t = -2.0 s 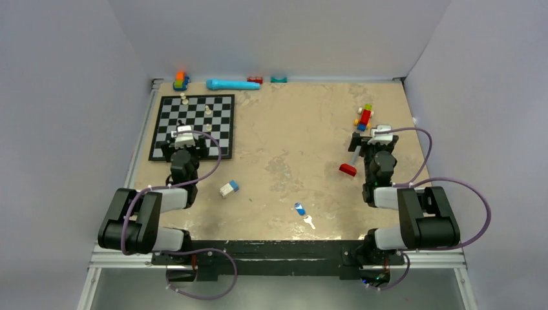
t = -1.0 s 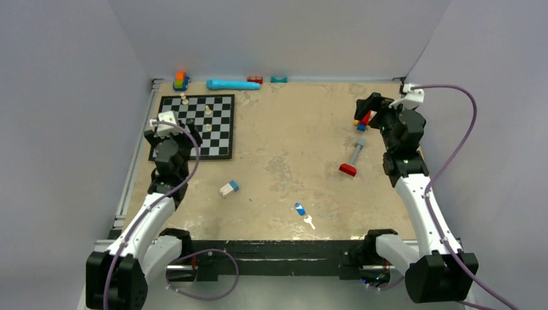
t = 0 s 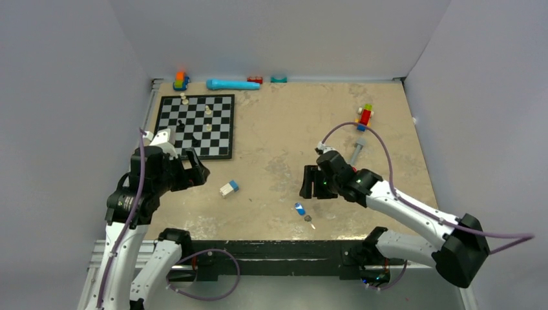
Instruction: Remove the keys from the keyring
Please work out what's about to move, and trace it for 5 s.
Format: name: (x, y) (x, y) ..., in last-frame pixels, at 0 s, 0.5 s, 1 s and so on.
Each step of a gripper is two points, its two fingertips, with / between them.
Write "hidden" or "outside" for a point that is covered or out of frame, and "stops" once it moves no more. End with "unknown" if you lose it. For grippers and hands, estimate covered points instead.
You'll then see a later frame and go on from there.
keyring with blue tag and silver key: (303, 214) (303, 214) (302, 215) (302, 215) (303, 215) (299, 218) (299, 219) (287, 207) (272, 175) (266, 141) (263, 140)
robot's left gripper: (183, 176)/(208, 171) (186, 178)/(210, 175) (186, 178)/(210, 175) (186, 178)/(210, 175) (186, 178)/(210, 175) (186, 178)/(210, 175) (186, 178)/(210, 176) (201, 176)/(222, 177) (227, 161)/(236, 171) (243, 147)/(248, 160) (250, 139)/(253, 153)
robot's right gripper: (301, 193)/(316, 193) (295, 205)/(308, 203) (287, 207)/(296, 205) (286, 209)/(301, 205) (291, 210)/(303, 206) (295, 210)/(295, 210) (293, 209)/(293, 209) (286, 198)/(286, 198) (274, 167)/(274, 167) (269, 130)/(269, 130) (264, 127)/(264, 127)

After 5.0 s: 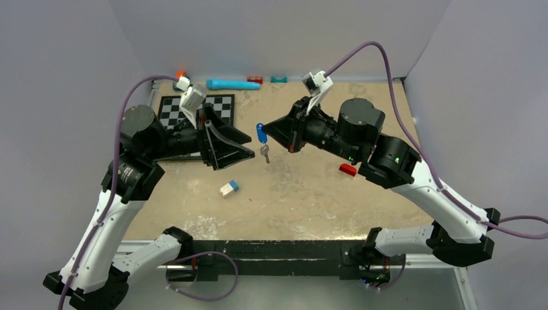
keyring with blue tag and silver key: (263, 140) (262, 137) (257, 141) (257, 142) (255, 143) (255, 139) (250, 131) (249, 125) (247, 122) (243, 118) (242, 116)
robot's left gripper: (251, 139)/(254, 153) (259, 137)/(264, 151) (258, 132)/(264, 145) (260, 138)/(263, 144) (260, 142)/(260, 143) (261, 139)/(261, 140) (255, 130)/(255, 130) (255, 124)/(255, 125) (253, 123)/(253, 124) (251, 119)/(251, 119) (249, 115)/(250, 116)
robot's right gripper: (263, 127)/(263, 127) (262, 126)/(262, 126) (259, 131)/(259, 131) (259, 130)/(259, 130) (258, 130)/(258, 130) (246, 133)/(262, 118) (263, 133)/(274, 121) (251, 137)/(259, 129) (252, 134)/(254, 131) (250, 131)/(250, 131) (248, 128)/(248, 128)

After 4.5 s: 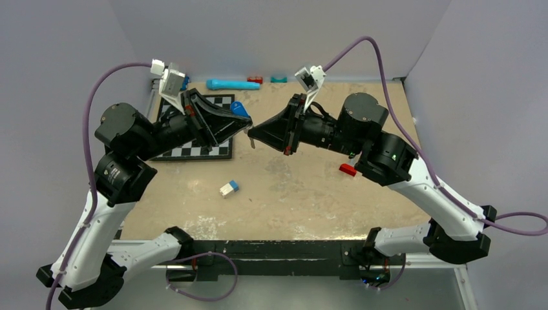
keyring with blue tag and silver key: (243, 118) (241, 115) (240, 113) (238, 111) (237, 110) (235, 110) (234, 110) (232, 108) (231, 107) (228, 103) (226, 101)
robot's left gripper: (250, 119)/(251, 119) (249, 115)/(250, 115) (247, 113)/(248, 113) (245, 111)/(245, 111) (245, 110)/(245, 111) (243, 111)/(243, 112) (242, 110)/(242, 110) (241, 107)/(241, 108) (239, 105)/(239, 105) (235, 100)/(236, 100) (234, 97)/(234, 98)
robot's right gripper: (249, 131)/(249, 131) (248, 128)/(248, 128) (246, 126)/(246, 126) (243, 131)/(249, 123) (243, 124)/(245, 121) (240, 126)/(245, 119) (242, 117)/(243, 116) (241, 116)/(241, 116) (240, 115)/(241, 114) (239, 116)/(240, 114) (237, 120)/(242, 114)

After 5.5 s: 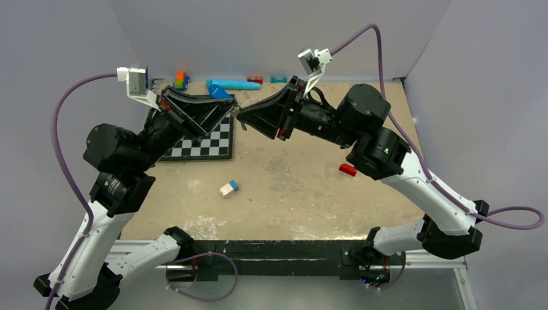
keyring with blue tag and silver key: (226, 101) (224, 101) (220, 99) (218, 99) (217, 99) (220, 99) (217, 100) stops
robot's left gripper: (234, 98)/(235, 99) (234, 98)/(234, 99) (229, 95)/(229, 95) (227, 95)/(227, 95) (228, 95)/(228, 95) (230, 96)/(230, 96) (227, 97)/(228, 97) stops
robot's right gripper: (238, 115)/(240, 111) (235, 112)/(235, 112) (232, 110)/(232, 110) (232, 112)/(232, 112) (233, 115)/(237, 108) (231, 108)/(234, 102) (235, 112)/(239, 105) (235, 107)/(238, 101) (229, 106)/(229, 106) (231, 111)/(232, 109) (230, 112)/(230, 112)

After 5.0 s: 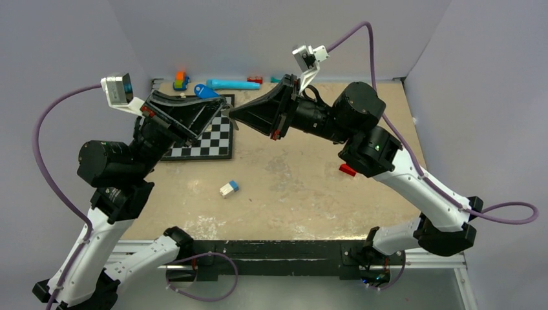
keyring with blue tag and silver key: (214, 100) (210, 103) (206, 102) (206, 102) (206, 103) (207, 103) (211, 107) (229, 124) (245, 136) (249, 146) (245, 149)
robot's left gripper: (223, 96)/(223, 96) (220, 98)/(220, 98) (217, 97)/(217, 97) (216, 97)/(217, 97) (215, 98)/(215, 98) (218, 99)/(218, 99) (219, 99)/(219, 99) (222, 105)/(227, 120) (220, 117)/(226, 134) (244, 126)/(246, 133) (244, 134)/(245, 139)
robot's right gripper: (230, 112)/(230, 112) (229, 117)/(229, 116) (232, 121)/(236, 108) (219, 114)/(223, 107) (220, 110)/(222, 105) (220, 110)/(221, 107) (220, 108)/(220, 108) (228, 115)/(228, 115) (247, 122)/(247, 122) (245, 135)/(245, 135) (247, 136)/(247, 136)

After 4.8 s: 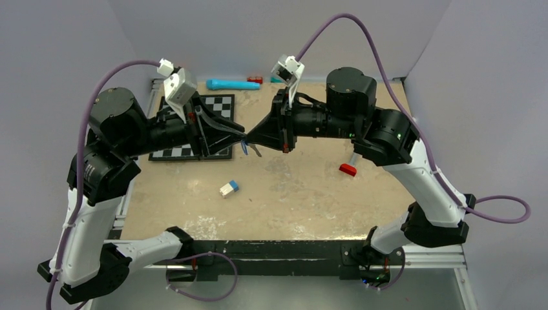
keyring with blue tag and silver key: (248, 148) (242, 150) (243, 146) (243, 144) (245, 141) (245, 138) (244, 140) (242, 141) (241, 139) (241, 136) (240, 133)
robot's left gripper: (244, 130)/(246, 135) (244, 137)/(245, 138) (244, 136)/(246, 143) (243, 135)/(245, 141) (244, 138)/(244, 138) (241, 137)/(241, 137) (239, 138)/(239, 138) (240, 137)/(240, 137) (238, 134)/(238, 134) (238, 132)/(238, 132) (236, 129)/(236, 129)

